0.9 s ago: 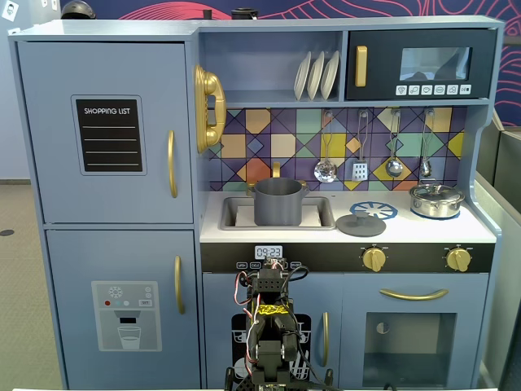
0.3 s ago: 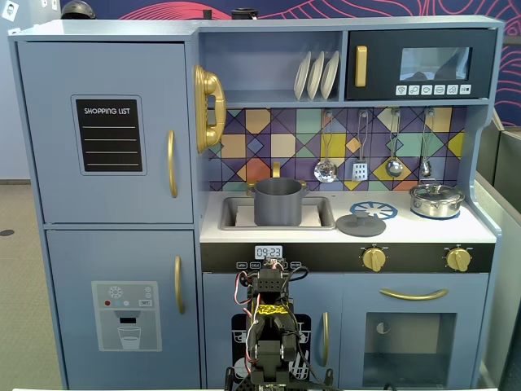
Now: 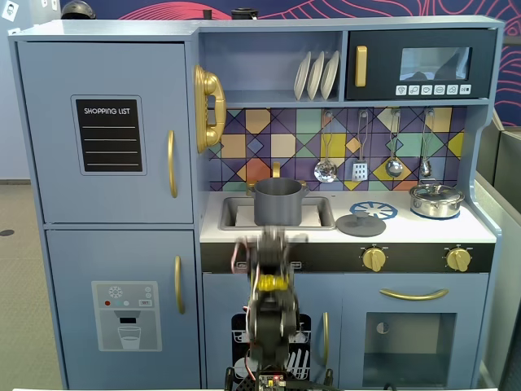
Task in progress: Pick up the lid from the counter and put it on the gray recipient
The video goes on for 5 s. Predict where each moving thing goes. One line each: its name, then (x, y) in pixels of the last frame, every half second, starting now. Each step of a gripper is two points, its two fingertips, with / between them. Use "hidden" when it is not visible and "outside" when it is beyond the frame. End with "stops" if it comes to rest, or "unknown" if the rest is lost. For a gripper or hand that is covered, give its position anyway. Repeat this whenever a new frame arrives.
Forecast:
gray pot lid: (361, 224) (361, 224) (361, 224) (361, 224) (361, 224) (362, 224) (366, 224) (369, 224) (348, 187) (297, 174) (287, 182)
black robot gripper: (276, 254)/(271, 254) (280, 191)/(271, 191) (346, 200)/(322, 200) (357, 210)/(336, 209) (367, 220)/(349, 216) (374, 219)/(356, 215) (382, 219)/(364, 215) (374, 217)/(364, 214) (353, 178)/(344, 177) (300, 168)/(290, 167) (291, 175)/(281, 175)

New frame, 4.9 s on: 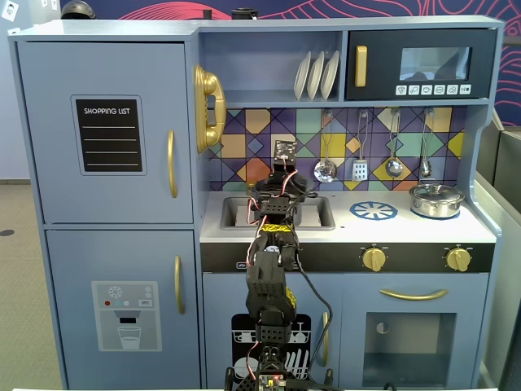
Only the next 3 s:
black robot gripper: (292, 174)/(282, 174) (287, 177)/(275, 177) (289, 177)/(273, 177) (289, 178)/(270, 178) (281, 228)/(269, 228) (276, 275)/(270, 275) (275, 283)/(270, 283)

